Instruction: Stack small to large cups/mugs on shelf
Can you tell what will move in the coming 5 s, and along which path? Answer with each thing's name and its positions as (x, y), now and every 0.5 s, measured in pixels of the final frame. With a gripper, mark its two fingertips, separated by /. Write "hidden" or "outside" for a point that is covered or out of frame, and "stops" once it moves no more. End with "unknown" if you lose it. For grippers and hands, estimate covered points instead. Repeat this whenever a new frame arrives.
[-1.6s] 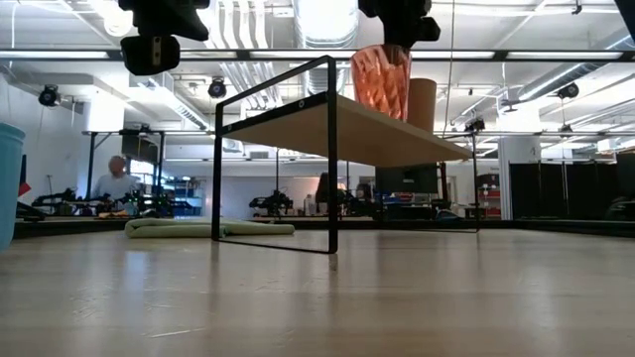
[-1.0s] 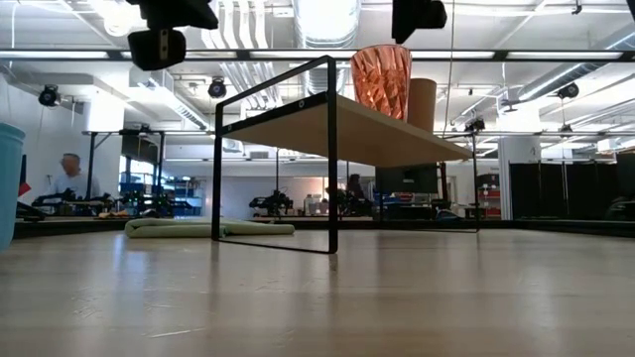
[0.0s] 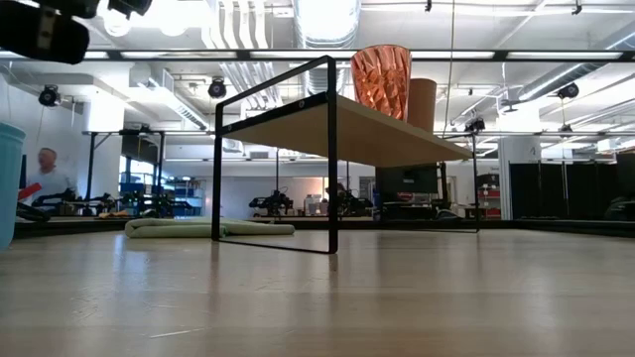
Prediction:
blue cup: (4, 186) (4, 186) (4, 186) (4, 186) (4, 186) (6, 187) (9, 188) (11, 188) (12, 189) (14, 189) (39, 155)
robot's left gripper: (77, 7)/(77, 7) (108, 4)/(108, 4) outside outside outside outside outside (2, 106)/(12, 93) (18, 122)/(29, 110) (22, 135)/(30, 129) (35, 116)/(35, 115)
robot's right gripper: outside (518, 27)/(519, 30) (511, 10)/(511, 14) (510, 11)/(511, 15) (511, 11)/(511, 15) (505, 13)/(505, 17) stops

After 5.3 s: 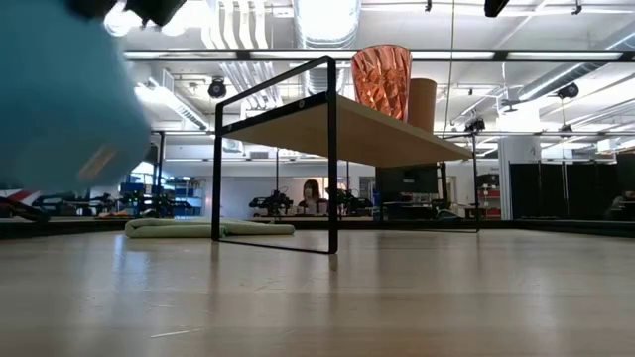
blue cup: (62, 99) (256, 0) (283, 21) (309, 58) (299, 58) (290, 59) (294, 55) (300, 64) (303, 73) (312, 73) (315, 73)
robot's left gripper: (79, 22)/(79, 22) outside outside (300, 25)/(300, 25) (291, 50)/(291, 50) (292, 17)/(292, 17) (278, 8)/(278, 8) (285, 32)/(285, 32) (291, 43)/(291, 43) (300, 45)/(300, 45) (301, 44)/(301, 44)
robot's right gripper: (492, 16)/(492, 19) (481, 17)/(481, 19) (459, 8)/(461, 10) outside stops

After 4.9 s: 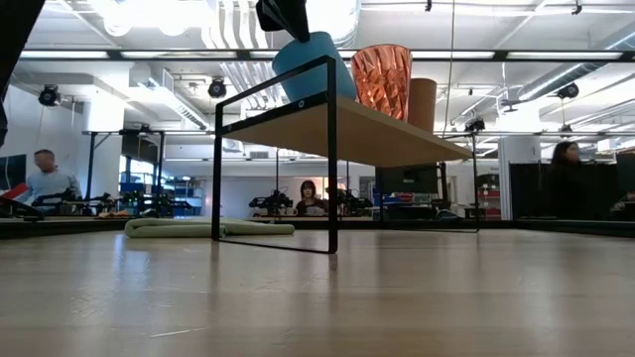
robot's left gripper: (301, 44)/(301, 44) (302, 42)/(302, 42) (301, 44)/(302, 40) (302, 44)/(303, 41) (342, 18)/(343, 14) outside outside outside outside outside outside
robot's right gripper: outside outside outside outside outside (438, 24)/(442, 25) (413, 66)/(417, 68) (407, 77)/(411, 79) (406, 84)/(410, 86) (440, 22)/(443, 25) outside

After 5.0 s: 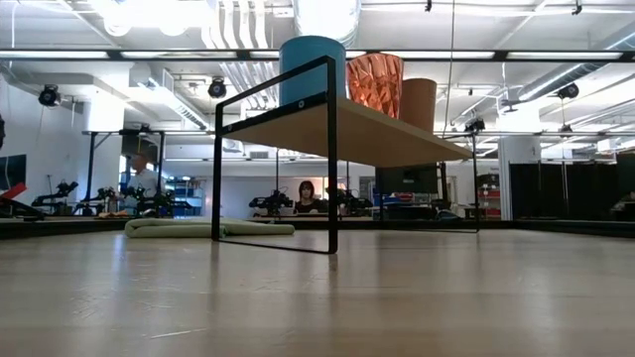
robot's left gripper: outside outside outside outside outside (167, 11)/(165, 5) (136, 5)/outside (141, 45)/(137, 40) (146, 97)/(143, 94) (131, 95)/(128, 91) (153, 87)/(150, 84)
robot's right gripper: outside outside outside outside outside/(432, 3) outside (490, 13)/(486, 19) (477, 64)/(474, 70) (482, 147)/(482, 152) (505, 147)/(505, 152) (494, 102)/(493, 107)

